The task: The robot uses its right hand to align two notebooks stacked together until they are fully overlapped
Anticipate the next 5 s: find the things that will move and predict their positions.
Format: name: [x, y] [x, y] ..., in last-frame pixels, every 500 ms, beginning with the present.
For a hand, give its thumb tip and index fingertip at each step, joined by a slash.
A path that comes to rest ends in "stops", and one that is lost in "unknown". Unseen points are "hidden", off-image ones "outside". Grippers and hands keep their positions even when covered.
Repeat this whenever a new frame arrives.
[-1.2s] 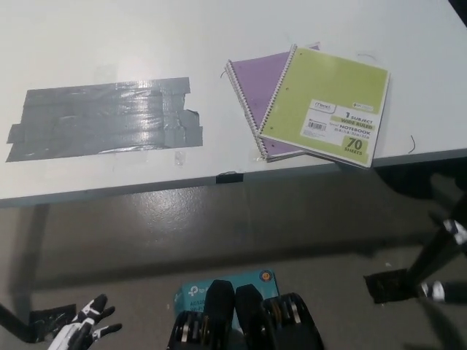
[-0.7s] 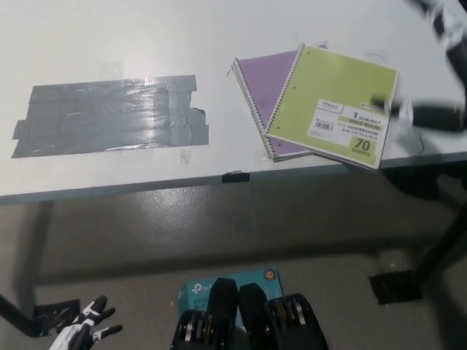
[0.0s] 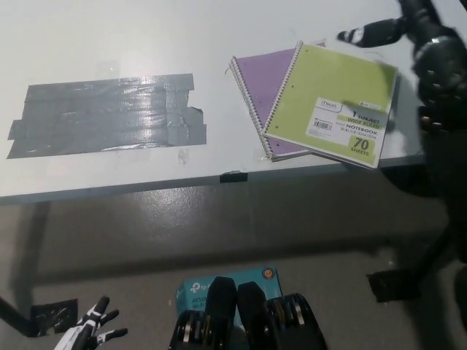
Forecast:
green spiral notebook: [333, 104] [333, 104] [333, 104] [333, 104] [333, 104] [330, 105] [331, 107] [329, 108] [326, 107] [323, 107] [320, 106]
left robot hand: [106, 299]/[117, 312] [104, 297]/[116, 301] [107, 298]/[121, 303] [108, 298]/[121, 303] [109, 296]/[123, 301] [115, 296]/[132, 300] [117, 294]/[136, 298] [117, 294]/[137, 298] [119, 294]/[138, 299] stops
right robot hand: [339, 36]/[379, 0] [317, 58]/[363, 0] [320, 111]/[359, 50] [309, 129]/[349, 77] [304, 133]/[334, 93] [303, 136]/[325, 101] [305, 139]/[325, 106] [309, 143]/[322, 112] [314, 145]/[318, 118] [319, 145]/[316, 118] [323, 144]/[315, 117]

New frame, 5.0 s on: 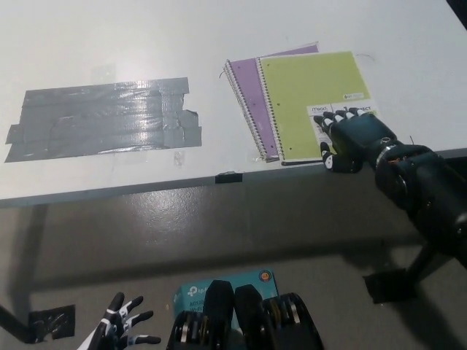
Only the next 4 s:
green spiral notebook: [320, 106] [315, 103] [311, 100] [304, 96] stops
left robot hand: [120, 295]/[142, 298] [124, 291]/[145, 295] [131, 292]/[153, 295] [134, 292]/[155, 295] [136, 293]/[158, 295] [136, 295]/[158, 298] [134, 304]/[155, 308] [132, 314]/[152, 319] [130, 319]/[151, 325]
right robot hand: [323, 144]/[315, 117] [320, 139]/[310, 115] [318, 136]/[306, 114] [309, 136]/[294, 114] [307, 136]/[292, 114] [310, 136]/[294, 114] [305, 135]/[289, 105] [304, 89]/[287, 24] [347, 84]/[346, 1]

